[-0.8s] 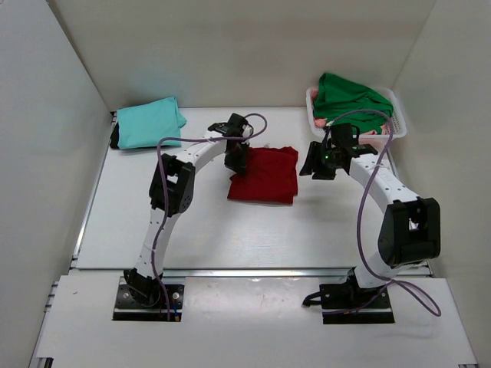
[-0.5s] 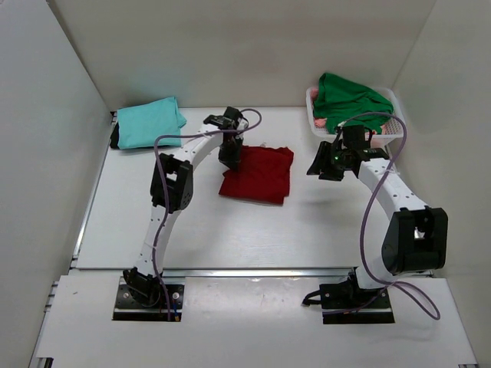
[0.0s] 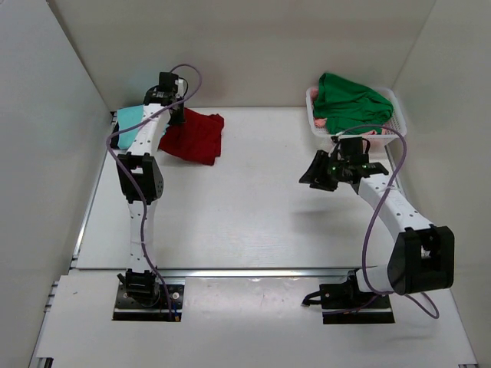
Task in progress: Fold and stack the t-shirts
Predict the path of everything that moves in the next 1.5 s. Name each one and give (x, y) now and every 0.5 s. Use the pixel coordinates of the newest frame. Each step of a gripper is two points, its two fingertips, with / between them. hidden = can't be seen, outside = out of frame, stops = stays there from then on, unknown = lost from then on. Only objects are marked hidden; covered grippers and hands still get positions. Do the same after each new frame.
folded red t-shirt: (193, 136) (164, 114) (150, 118) (149, 119)
robot's left gripper: (179, 124)/(179, 124) (160, 97)/(161, 97) (126, 107)/(137, 103) (106, 125)/(127, 115)
robot's right gripper: (300, 181)/(310, 185) (297, 186)/(306, 191) (292, 178)/(301, 183) (288, 168)/(305, 175)

